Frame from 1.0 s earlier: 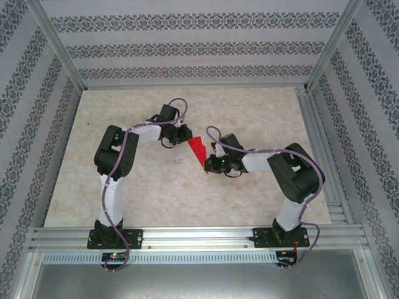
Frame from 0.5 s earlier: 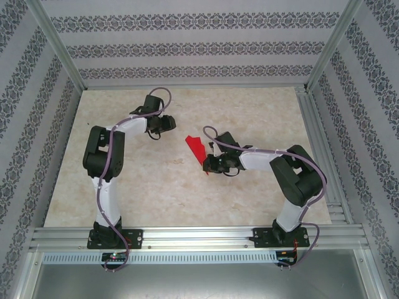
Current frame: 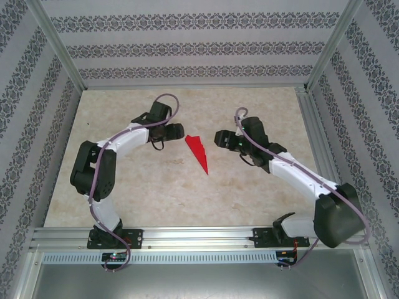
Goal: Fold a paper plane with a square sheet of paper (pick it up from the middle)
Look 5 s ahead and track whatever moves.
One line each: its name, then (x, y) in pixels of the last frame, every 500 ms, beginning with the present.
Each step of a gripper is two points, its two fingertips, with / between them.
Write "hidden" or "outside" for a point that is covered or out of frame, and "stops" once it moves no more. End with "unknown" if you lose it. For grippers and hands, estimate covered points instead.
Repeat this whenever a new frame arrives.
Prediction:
red paper plane: (198, 150) (198, 150) (198, 150) (199, 148) (202, 147) (205, 148) (206, 150) (203, 153) stops
robot's left gripper: (165, 137)/(180, 134) (184, 144)/(206, 147) (192, 149)/(202, 150) (195, 150)/(196, 150) (199, 138)/(199, 138) (203, 144)/(203, 144) (197, 150)/(197, 150) (195, 152)/(195, 152) (195, 153)/(195, 153) (194, 154)/(196, 153) (183, 155)/(187, 152)
robot's right gripper: (215, 137)/(227, 140) (243, 139)/(262, 145) (246, 141)/(265, 147) (246, 141)/(264, 148) (247, 139)/(265, 147) (239, 139)/(253, 145) (212, 153)/(222, 155) (203, 156)/(210, 157) (200, 160)/(208, 160) stops

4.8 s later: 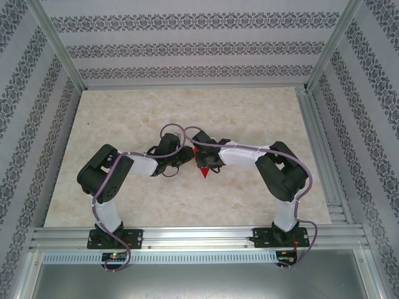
red paper plane: (203, 155) (203, 154) (206, 140) (208, 124) (208, 119) (208, 121) stops
robot's left gripper: (190, 155)/(193, 153) (174, 153)/(179, 150) (148, 156)/(164, 147) (137, 156)/(157, 148) (139, 154)/(159, 146) (138, 152)/(159, 145) (124, 138)/(146, 131) (100, 145)/(122, 137) (109, 148)/(131, 145) (117, 138)/(138, 138) (120, 136)/(141, 136)
robot's right gripper: (201, 163)/(207, 163) (203, 163)/(207, 163) (207, 149)/(207, 149) (210, 126)/(212, 126) (209, 129)/(210, 129) (208, 132)/(211, 132) (220, 104)/(239, 106) (278, 125)/(300, 135) (272, 132)/(294, 137) (268, 129)/(290, 133) (267, 128)/(289, 132)

